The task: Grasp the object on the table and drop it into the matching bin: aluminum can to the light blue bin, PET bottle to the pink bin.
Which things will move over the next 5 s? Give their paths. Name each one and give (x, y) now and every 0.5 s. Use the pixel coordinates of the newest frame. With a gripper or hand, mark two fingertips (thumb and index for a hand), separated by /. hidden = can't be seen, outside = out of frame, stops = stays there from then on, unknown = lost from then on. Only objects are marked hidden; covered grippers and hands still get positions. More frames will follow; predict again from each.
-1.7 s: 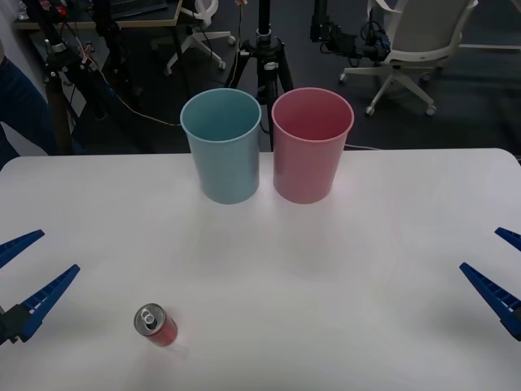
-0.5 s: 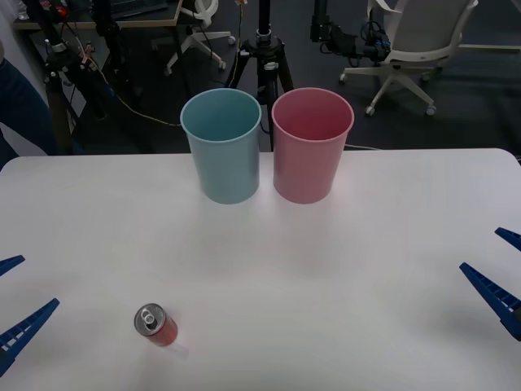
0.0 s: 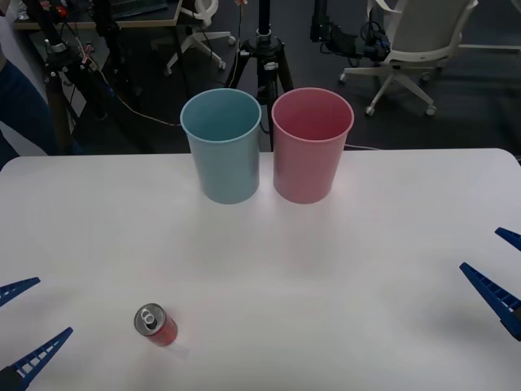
red aluminum can: (155, 325) (155, 325) (155, 325) (155, 325) (155, 325) (155, 325) (155, 324) (143, 305) (129, 283) (90, 262) (78, 204)
human hand: outside outside (1, 35)/(4, 57) (6, 37)/(15, 62) (15, 36)/(24, 59) (19, 35)/(27, 57) (18, 34)/(26, 56) (10, 26)/(15, 45) (0, 16)/(2, 33) outside outside
robot's left gripper: (67, 327)/(36, 281) (89, 350)/(64, 298) (119, 356)/(99, 303) (150, 355)/(129, 304) (177, 341)/(155, 293) (181, 333)/(164, 297) (173, 318)/(172, 315) (172, 309)/(171, 306) (149, 278)/(147, 275) (113, 258)/(111, 255) (100, 201)/(98, 198)

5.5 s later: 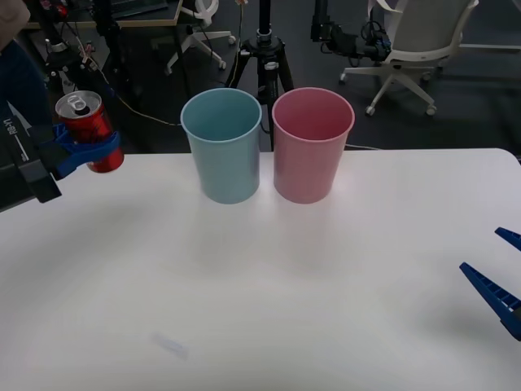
red aluminum can: (90, 132) (132, 97) (173, 65) (196, 63) (210, 87) (225, 153) hidden hidden hidden hidden hidden
robot's left gripper: (115, 131)/(113, 129) (162, 83)/(160, 81) (192, 58)/(190, 57) (214, 60)/(212, 59) (225, 64)/(215, 59) (240, 72)/(206, 53) (244, 74)/(211, 55) (220, 72)/(189, 51) (179, 91)/(150, 68) (137, 117)/(110, 93) (117, 170)/(87, 140)

